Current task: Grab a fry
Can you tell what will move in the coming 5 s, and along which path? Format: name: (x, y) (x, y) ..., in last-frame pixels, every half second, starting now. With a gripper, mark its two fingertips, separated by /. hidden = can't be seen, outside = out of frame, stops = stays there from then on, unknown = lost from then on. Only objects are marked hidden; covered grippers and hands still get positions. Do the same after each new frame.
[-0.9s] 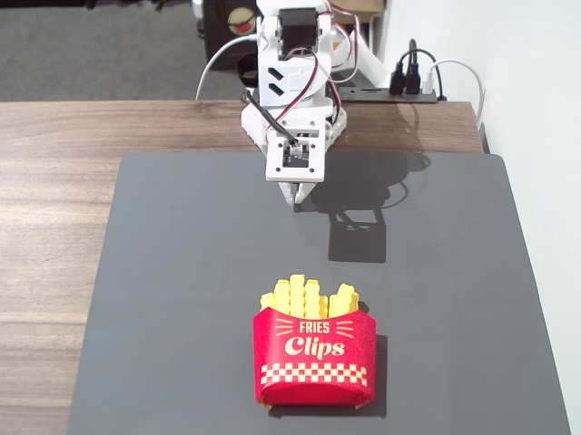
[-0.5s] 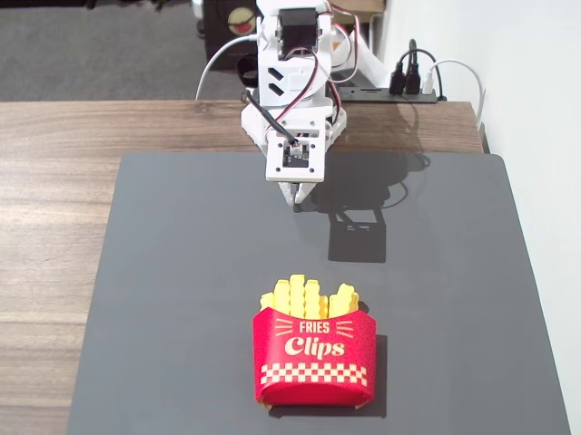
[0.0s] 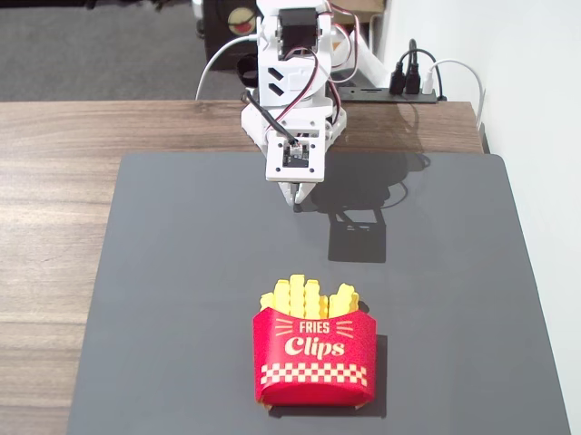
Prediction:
yellow crinkle fry: (340, 318) (340, 318) (340, 318) (340, 318) (340, 318) (340, 318) (340, 318) (340, 318) (341, 312) (339, 296) (336, 269)
gripper: (293, 203)/(293, 203) (295, 197)/(296, 197) (308, 189)/(342, 191) (323, 215)/(366, 218) (343, 264)/(387, 268) (337, 292)/(381, 297) (333, 303)/(372, 308) (334, 305)/(346, 307) (338, 307)/(346, 308) (339, 278)/(347, 279) (334, 246)/(342, 247)

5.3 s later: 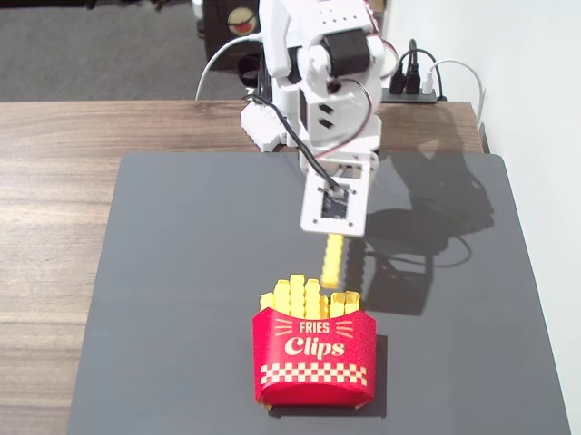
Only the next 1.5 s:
yellow crinkle fry: (334, 252) (305, 228) (295, 239) (295, 241)
gripper: (334, 219)/(342, 219) (312, 194)/(319, 195) (296, 208)/(303, 209) (297, 211)/(305, 212)

